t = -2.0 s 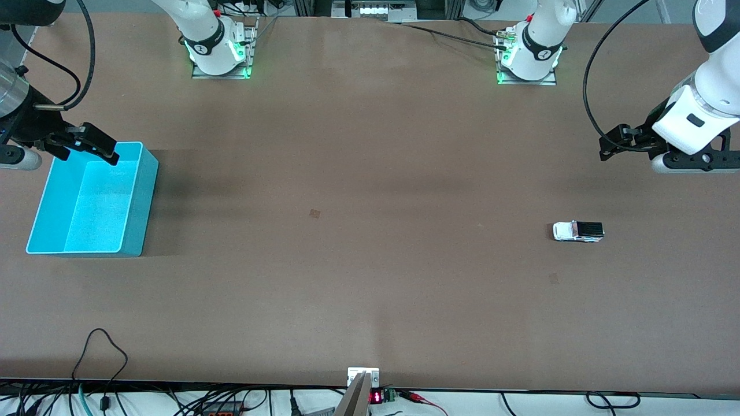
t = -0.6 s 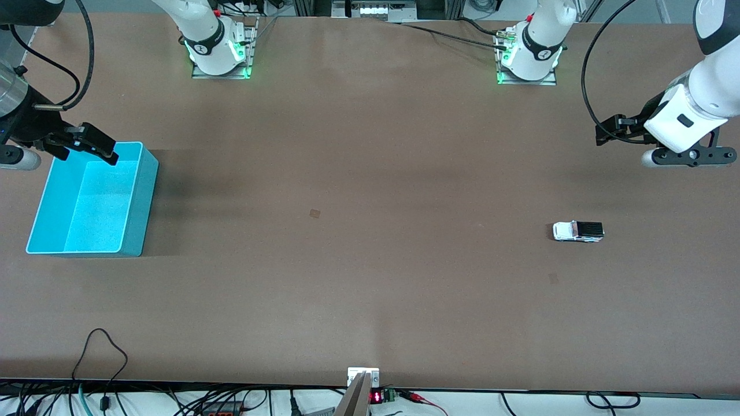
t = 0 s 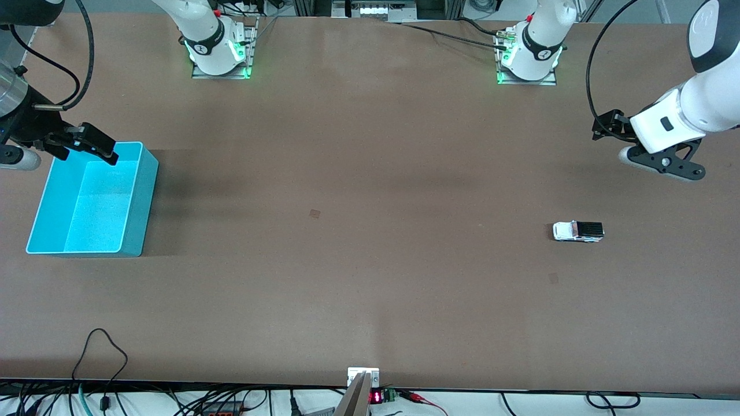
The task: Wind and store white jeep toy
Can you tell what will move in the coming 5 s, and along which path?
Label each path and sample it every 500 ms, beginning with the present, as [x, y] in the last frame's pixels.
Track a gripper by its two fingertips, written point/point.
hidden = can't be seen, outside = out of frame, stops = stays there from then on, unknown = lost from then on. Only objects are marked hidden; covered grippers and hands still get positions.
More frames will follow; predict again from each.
white toy jeep: [578, 231] [578, 231] [578, 231] [578, 231] [578, 231] [578, 231] [578, 231] [578, 231] [595, 231] [627, 232] [640, 232]
robot's left gripper: [596, 136]/[637, 149] [612, 148]/[645, 172] [599, 177]/[618, 208] [593, 204]/[603, 235] [583, 213]/[592, 242] [580, 216]/[588, 244] [581, 223]/[584, 239] [581, 223]/[584, 238] [598, 223]/[601, 238] [639, 225]/[643, 240] [646, 225]/[650, 240]

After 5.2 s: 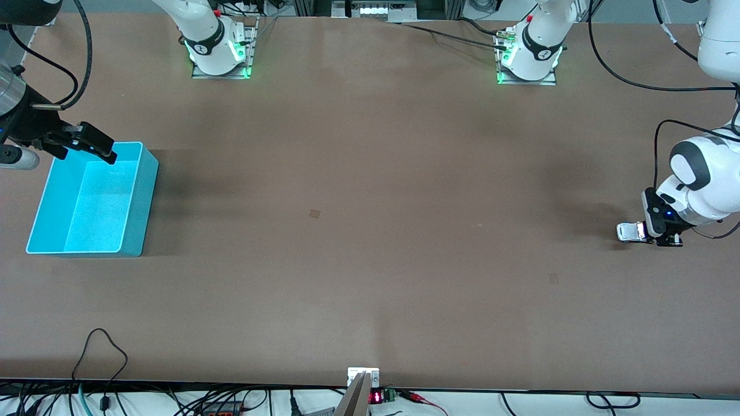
white toy jeep: [642, 232] [636, 231] [616, 231] [570, 230] [506, 229] [442, 228] [378, 226] [314, 225] [289, 225] [266, 225] [265, 225]
robot's left gripper: [646, 225]/[650, 240] [642, 214]/[647, 242] [649, 204]/[657, 236] [630, 186]/[649, 216] [612, 178]/[643, 200] [606, 172]/[650, 181] [620, 164]/[667, 163] [600, 154]/[647, 155] [608, 152]/[655, 152] stops
robot's right gripper: [67, 156]/[112, 160] [67, 156]/[112, 160] [67, 155]/[112, 160] [67, 155]/[112, 159] [67, 155]/[112, 159] [67, 155]/[112, 159] [67, 154]/[112, 159] [72, 155]/[116, 159] [99, 167]/[141, 157] [144, 189]/[171, 162] [200, 211]/[211, 178]

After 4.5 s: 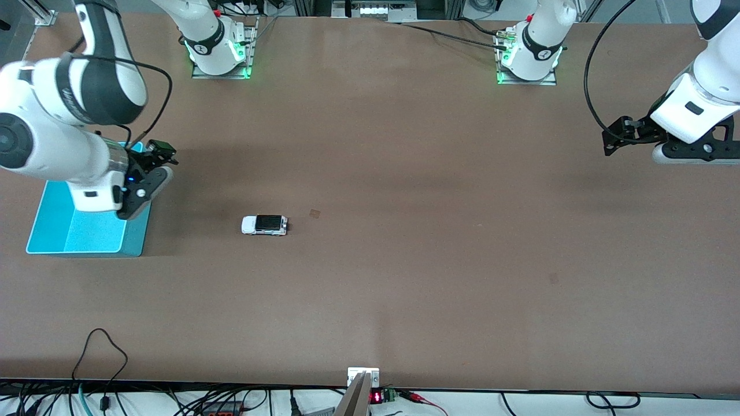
white toy jeep: [265, 225] [265, 225] [265, 225] [265, 225] [263, 226] [256, 230] [205, 230] [165, 221] [134, 207] [104, 192] [103, 190]
robot's right gripper: [146, 190]/[172, 162] [201, 211]/[212, 179] [238, 230]/[247, 200] [254, 239]/[263, 211] [259, 236]/[265, 219] [249, 237]/[256, 222] [191, 237]/[204, 224] [131, 218]/[149, 212] [95, 200]/[113, 199] [85, 188]/[102, 189] [97, 192]/[113, 193]

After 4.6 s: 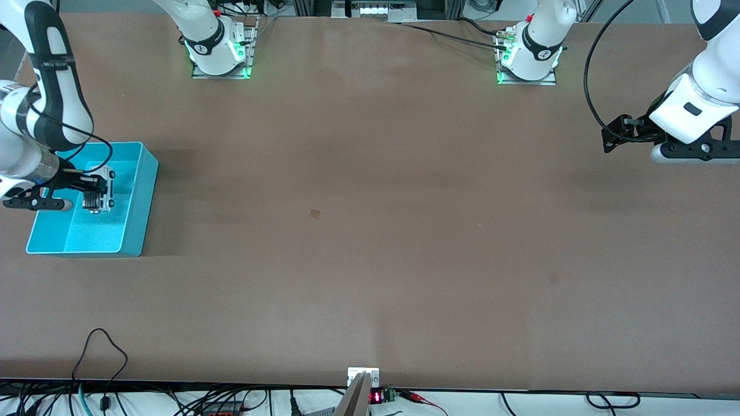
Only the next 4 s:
white toy jeep: [98, 190] [104, 190] [110, 190] [116, 190] stops
robot's right gripper: [87, 189]/[104, 190] [98, 192]/[115, 193] [103, 190]/[122, 191] [89, 194]/[118, 196] [79, 197]/[116, 194] [75, 186]/[115, 181] [67, 164]/[111, 160] [72, 138]/[116, 137] [63, 132]/[109, 131]

